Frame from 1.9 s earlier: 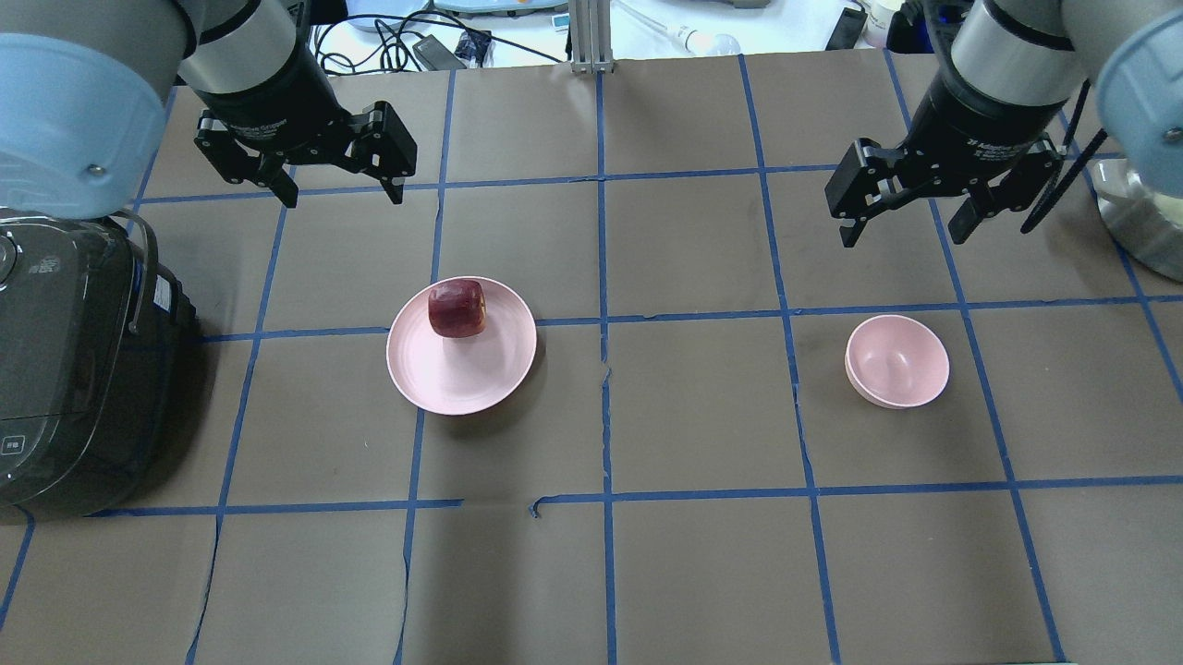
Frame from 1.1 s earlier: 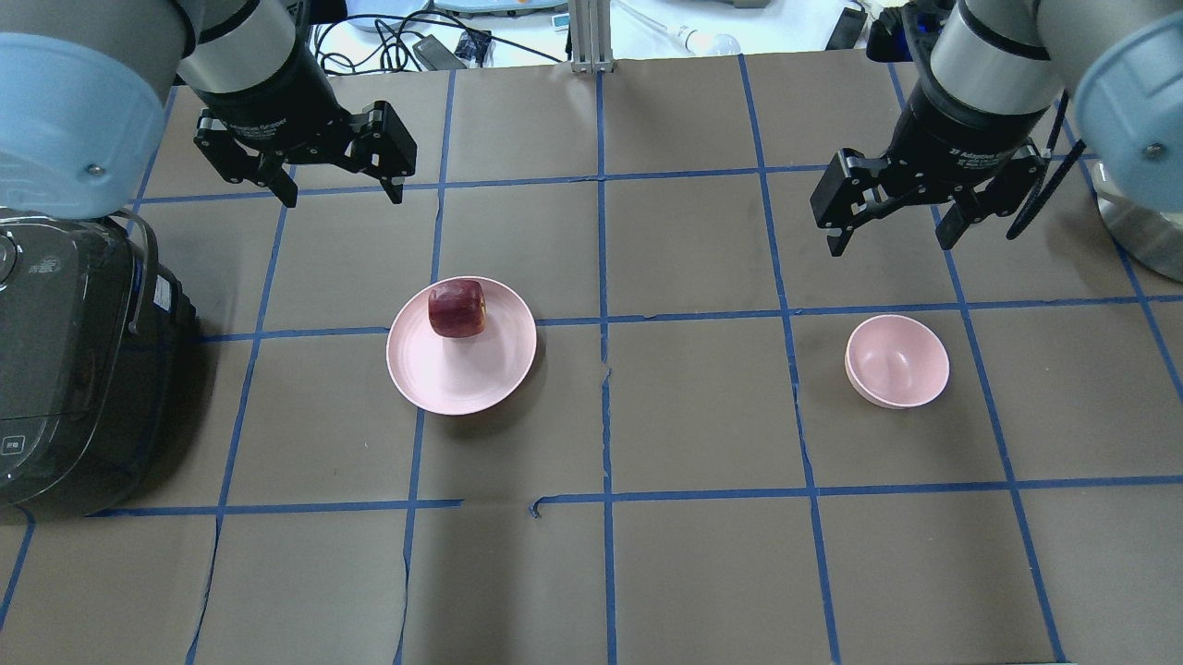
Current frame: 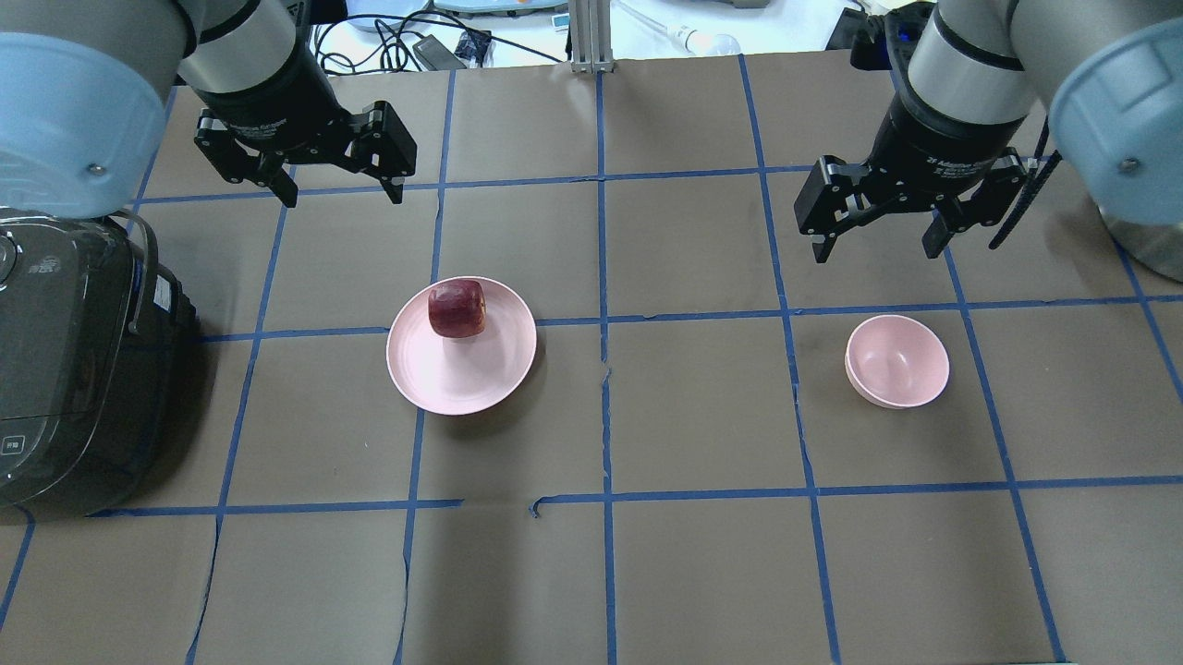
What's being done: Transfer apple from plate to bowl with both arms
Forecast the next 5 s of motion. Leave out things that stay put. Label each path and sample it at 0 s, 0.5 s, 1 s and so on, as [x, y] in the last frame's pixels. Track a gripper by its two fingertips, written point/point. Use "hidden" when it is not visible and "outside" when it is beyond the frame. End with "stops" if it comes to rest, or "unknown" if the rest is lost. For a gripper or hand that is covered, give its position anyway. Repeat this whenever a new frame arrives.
robot's left gripper: [299, 200]/[395, 195] [299, 200]/[395, 195] [297, 199]/[393, 194] [297, 200]/[393, 195] [296, 198]/[392, 193] [318, 181]/[407, 175] [372, 232]/[446, 224] [399, 275]/[466, 268] [425, 290]/[489, 282] [437, 308]/[497, 300] [427, 308]/[477, 304]
robot's right gripper: [822, 254]/[923, 250] [822, 256]/[922, 252] [821, 255]/[922, 251] [820, 255]/[921, 252] [822, 257]/[922, 253] [824, 273]/[922, 271] [883, 280]/[969, 279] [916, 321]/[985, 315] [903, 345]/[963, 342] [916, 362]/[932, 361] [931, 349]/[934, 349]

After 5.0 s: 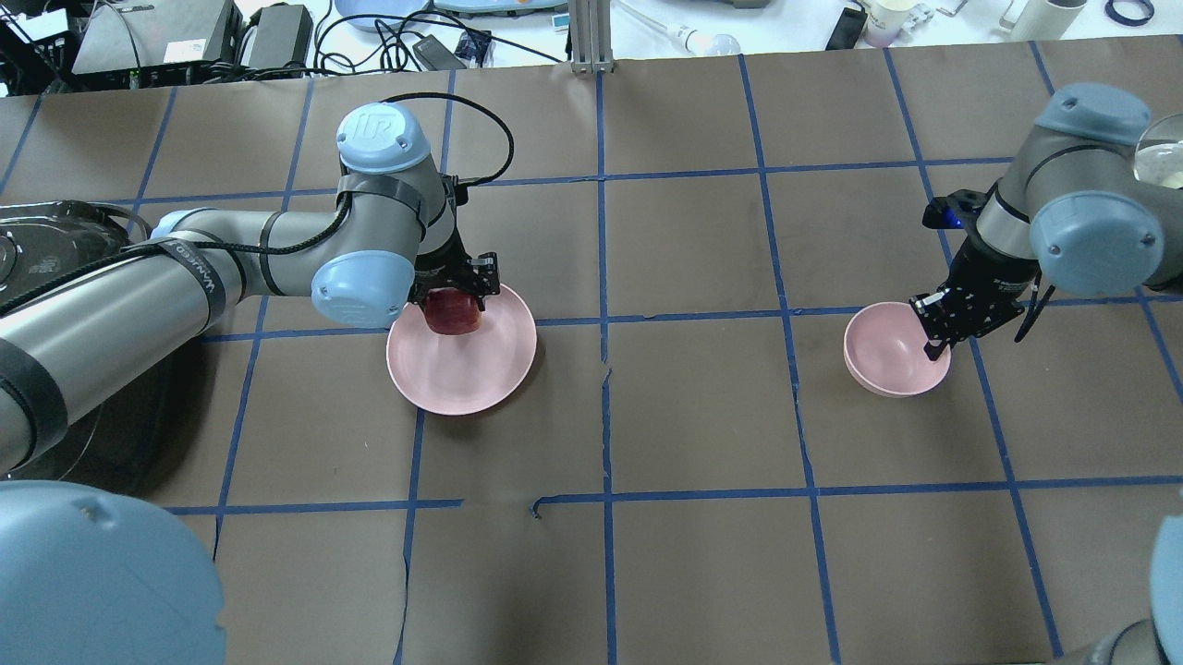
red apple: [451, 307] [440, 294] [435, 284] [463, 285] [497, 283] [570, 296] [652, 323] [675, 355] [687, 379] stops
small pink bowl: [896, 349] [799, 348] [723, 352] [693, 375] [684, 381] stops
robot's left gripper: [429, 309]/[479, 304] [400, 297]/[452, 293] [418, 282]/[472, 277] [450, 286]/[505, 281] [468, 284]/[522, 275] [535, 293]/[590, 279] [627, 321]/[682, 305] [649, 360]/[700, 346] [650, 373]/[712, 356] [617, 349]/[689, 333] [475, 285]/[552, 284]
robot's right gripper: [931, 352]/[934, 352] [859, 336]/[861, 336] [746, 361]/[749, 361] [723, 384]/[726, 383] [712, 359]/[753, 355] [769, 278]/[845, 272] [821, 245]/[911, 236] [829, 235]/[922, 226] [831, 222]/[926, 213] stops

